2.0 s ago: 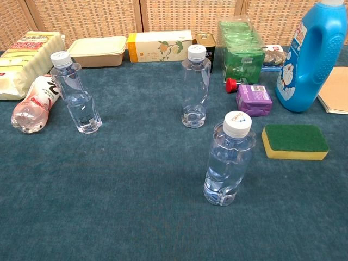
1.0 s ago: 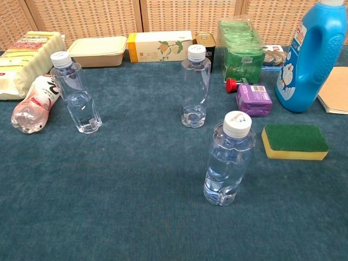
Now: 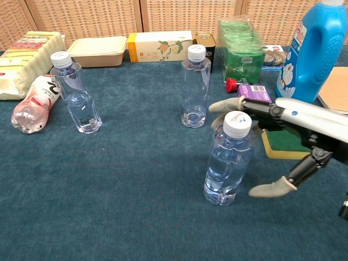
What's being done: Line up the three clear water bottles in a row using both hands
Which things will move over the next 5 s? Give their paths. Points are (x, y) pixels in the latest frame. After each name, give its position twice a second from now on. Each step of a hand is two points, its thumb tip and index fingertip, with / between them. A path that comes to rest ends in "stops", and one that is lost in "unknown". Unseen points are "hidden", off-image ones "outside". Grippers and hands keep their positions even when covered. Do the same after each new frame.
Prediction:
clear water bottle with white cap: (229, 160) (240, 159) (237, 124) (230, 103) (235, 107) (244, 110) stops
right robot hand: (250, 193)/(210, 109) (233, 173)/(218, 135) (228, 133)/(219, 100) (219, 109)/(214, 82) (225, 113)/(218, 88) (240, 117)/(225, 78) (252, 97)/(237, 47) (252, 57)/(252, 22) (222, 57)/(198, 9) (196, 73)/(175, 34) (199, 86)/(181, 55)

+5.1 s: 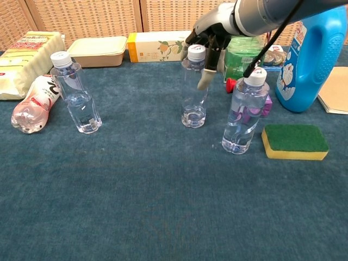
clear water bottle with white cap: (195, 88) (192, 82) (178, 65) (170, 83) (173, 96) (175, 100) (172, 101) (168, 104) stops
right robot hand: (200, 88)/(182, 59) (191, 77)/(182, 53) (180, 63)/(164, 37) (172, 86)/(153, 59) (174, 98)/(156, 74) (177, 102)/(157, 77) (179, 97)/(154, 74) (196, 72)/(172, 42) (223, 45)/(204, 0) outside outside

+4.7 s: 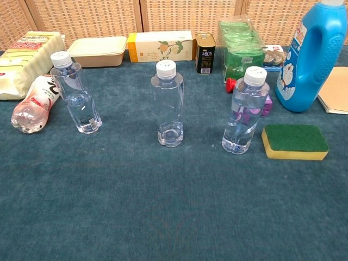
clear water bottle with white cap: (76, 94) (76, 94) (76, 94) (78, 93) (77, 94) (90, 95) (105, 94) (112, 96) stops
left robot hand: outside (8, 87)/(20, 24) (48, 97)/(56, 42) (79, 108)/(85, 59) (91, 108)/(93, 83) (106, 104)/(107, 94) (121, 105)/(122, 93) (127, 108)/(127, 95) (129, 109)/(130, 98) (117, 105)/(122, 72) (106, 101)/(114, 45)

